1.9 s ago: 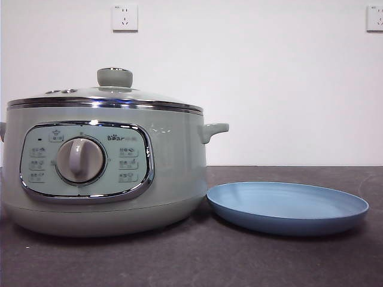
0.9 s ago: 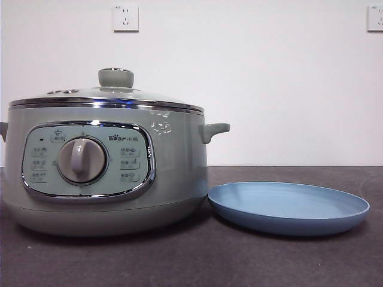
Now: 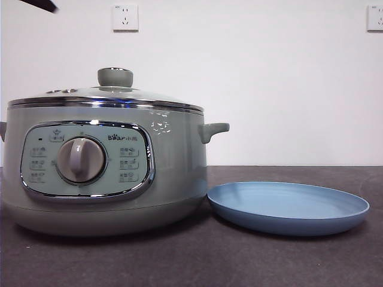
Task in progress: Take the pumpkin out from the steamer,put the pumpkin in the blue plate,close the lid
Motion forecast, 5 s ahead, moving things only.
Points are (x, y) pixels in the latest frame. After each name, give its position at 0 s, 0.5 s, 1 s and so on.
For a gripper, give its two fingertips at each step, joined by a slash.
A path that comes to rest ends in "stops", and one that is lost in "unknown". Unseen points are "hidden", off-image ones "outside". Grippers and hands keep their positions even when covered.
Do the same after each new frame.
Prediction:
glass steamer lid with knob: (108, 96) (108, 96) (108, 96) (109, 89) (92, 46) hidden hidden hidden hidden hidden hidden
small orange pumpkin: hidden hidden hidden hidden hidden hidden hidden hidden hidden (263, 5) (336, 59)
left gripper: (57, 11)/(84, 0) (84, 58)/(119, 46) (102, 86)/(137, 79) (105, 77)/(132, 75) (87, 32)/(113, 31) outside outside outside outside outside outside
right gripper: outside outside outside outside outside (200, 0)/(233, 8) (119, 27)/(168, 44) (64, 119)/(121, 131) (114, 79)/(170, 83) (161, 7)/(217, 8) outside

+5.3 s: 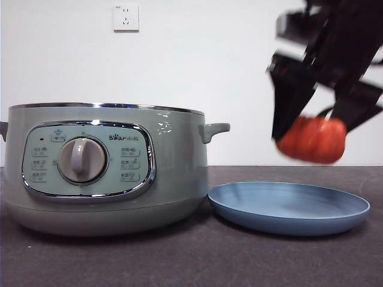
glass steamer lid with knob: hidden hidden (70, 3) (94, 58) (106, 91) (107, 94) stops
small orange pumpkin: (311, 139) (286, 193) stops
right gripper: (275, 141)/(335, 139) (254, 196)/(312, 188) (260, 124)/(316, 134) (292, 28)/(340, 43) (311, 0)/(354, 14) (311, 0)/(354, 14) (317, 0)/(359, 18) outside outside outside outside

